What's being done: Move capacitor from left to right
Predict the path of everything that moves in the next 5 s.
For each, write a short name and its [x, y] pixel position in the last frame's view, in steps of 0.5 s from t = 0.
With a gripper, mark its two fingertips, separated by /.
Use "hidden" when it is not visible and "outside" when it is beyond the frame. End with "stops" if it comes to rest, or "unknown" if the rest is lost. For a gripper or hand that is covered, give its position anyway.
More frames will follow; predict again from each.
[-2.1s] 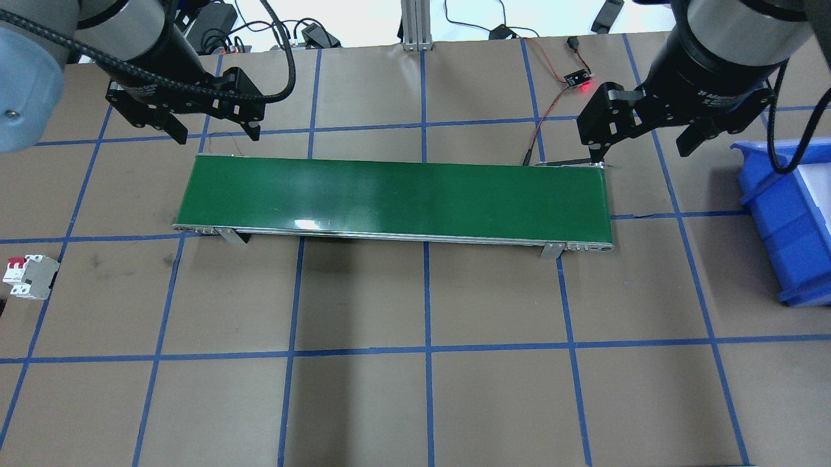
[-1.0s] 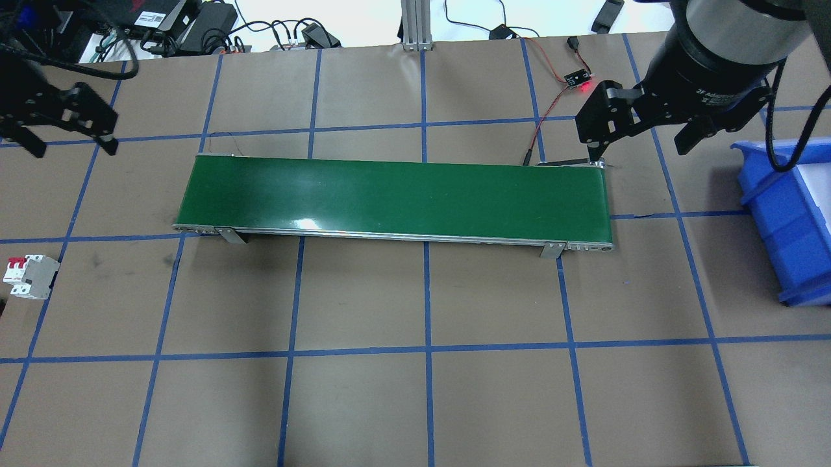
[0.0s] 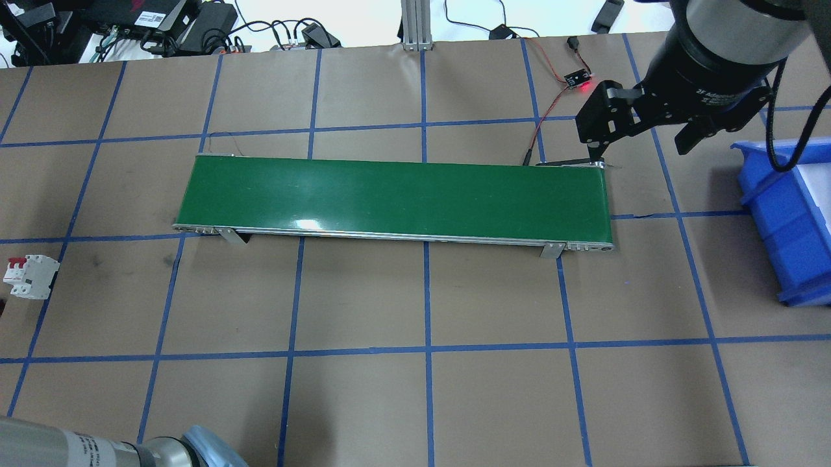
dark cylindrical capacitor: [1, 309] [1, 309] [1, 309] [1, 309] [1, 309] [1, 309] [1, 309] [1, 309] hidden hidden [55, 206]
robot's left gripper: outside outside outside outside outside outside/[1, 306] outside/[4, 309] outside/[1, 312] outside outside [44, 206]/[61, 207]

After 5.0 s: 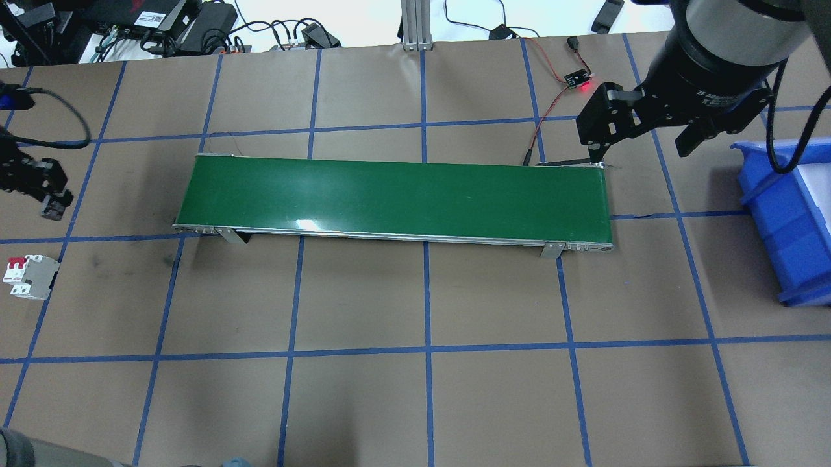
dark cylindrical capacitor: [55, 206] [163, 192] [196, 184] [208, 178] [215, 179] [235, 180] [255, 181] [275, 182] [296, 183] [316, 183] [337, 184]
robot's left gripper: [52, 204]/[70, 204] [160, 190]/[176, 191] [195, 184]/[210, 186] [207, 178]/[222, 179] [209, 180]/[225, 181] [215, 174]/[238, 174] [230, 157]/[280, 154] [257, 164]/[316, 163] [273, 163]/[334, 158] stops
robot's right gripper: [599, 159]/[681, 154] [599, 159]/[681, 154] [598, 159]/[681, 154] [598, 159]/[681, 154] [600, 157]/[682, 152] [599, 145]/[678, 137] [567, 139]/[630, 133] [547, 151]/[602, 147] [540, 181]/[588, 181] [535, 184]/[581, 185] [534, 182]/[580, 183]

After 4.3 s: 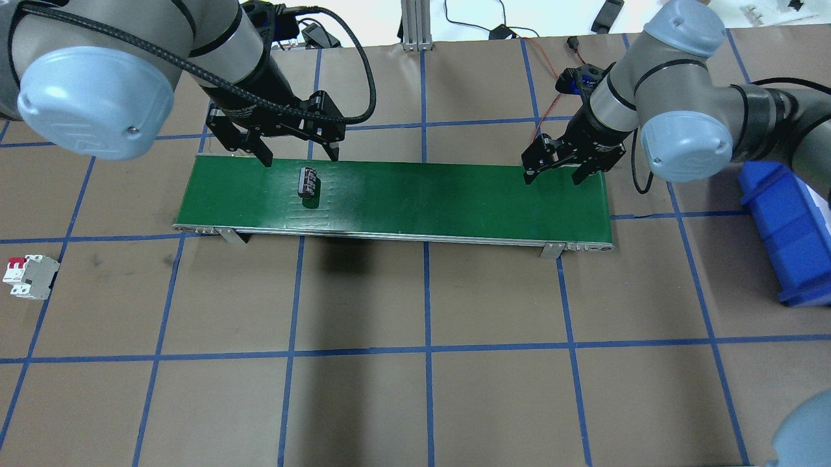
dark cylindrical capacitor: [308, 183] [328, 184] [349, 185] [369, 185] [390, 186] [412, 186] [434, 187] [457, 188] [480, 189] [502, 191] [534, 178]
robot's right gripper: [535, 183]/[581, 184] [536, 182]/[581, 183] [532, 182]/[578, 184] [528, 186]/[573, 188] [529, 187]/[575, 189] [518, 182]/[565, 186] [502, 179]/[549, 181] [485, 183]/[533, 186] [480, 188]/[527, 193] [493, 193]/[532, 196] [513, 194]/[530, 194]

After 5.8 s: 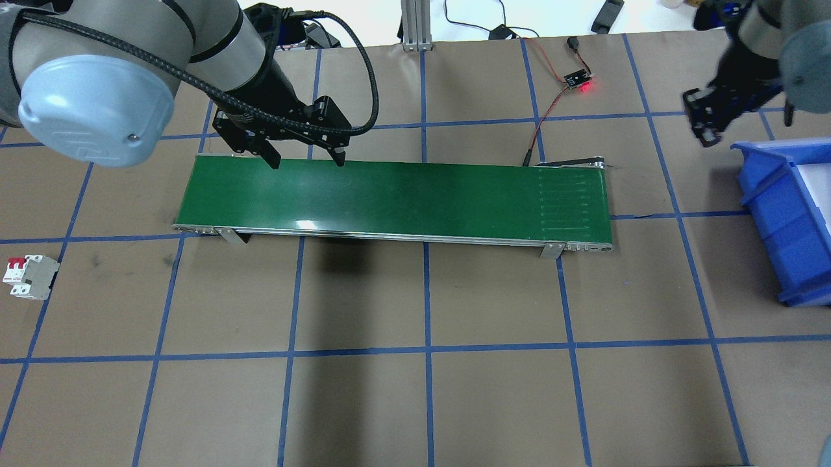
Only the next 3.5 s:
dark cylindrical capacitor: [708, 134] hidden [827, 209] stops
robot's right gripper: [687, 136]/[707, 132] outside outside [814, 153]/outside [710, 142]/[779, 126] [608, 157]/[686, 147] [588, 145]/[666, 136] [586, 115]/[662, 108]

